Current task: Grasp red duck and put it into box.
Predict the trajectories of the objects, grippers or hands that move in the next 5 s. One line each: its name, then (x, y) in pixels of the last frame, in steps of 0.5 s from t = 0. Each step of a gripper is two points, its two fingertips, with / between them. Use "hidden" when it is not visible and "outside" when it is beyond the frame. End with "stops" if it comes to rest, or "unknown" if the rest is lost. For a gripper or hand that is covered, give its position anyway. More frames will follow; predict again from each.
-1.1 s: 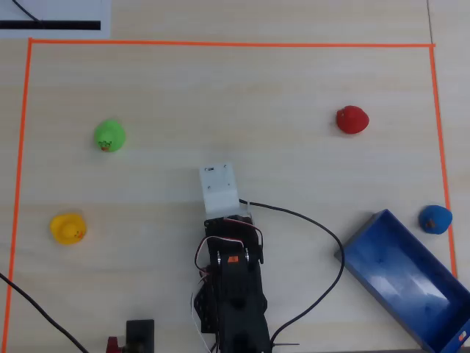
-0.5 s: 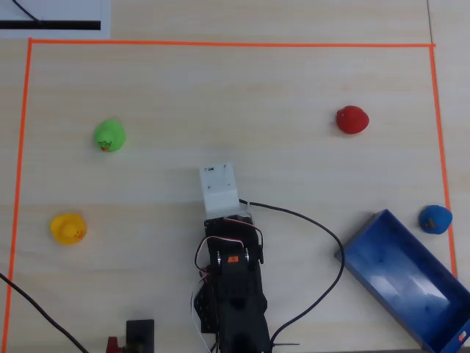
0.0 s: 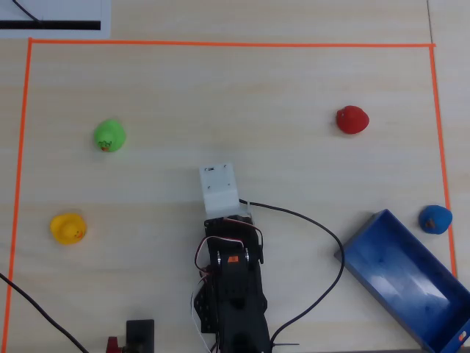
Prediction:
gripper: (228, 219)/(227, 219) (228, 219)/(227, 219) (228, 219)/(227, 219) (228, 215)/(228, 215) (259, 123)/(258, 123) (373, 86)/(357, 74) (388, 118)/(349, 91) (368, 123)/(329, 102) (365, 121)/(327, 101) (366, 119)/(347, 109) (366, 115)/(361, 112)

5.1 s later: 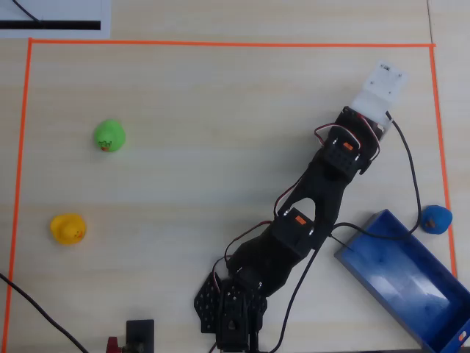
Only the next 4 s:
red duck: hidden hidden hidden (401, 286) (388, 271) (366, 247) (361, 251) stops
gripper: (366, 115)/(361, 112) (432, 187)/(428, 181) (418, 270)/(416, 263) (403, 278)/(401, 271) (407, 280)/(399, 256) (404, 200)/(404, 200) (245, 199)/(245, 199) (226, 216)/(226, 216) (226, 220)/(225, 221)

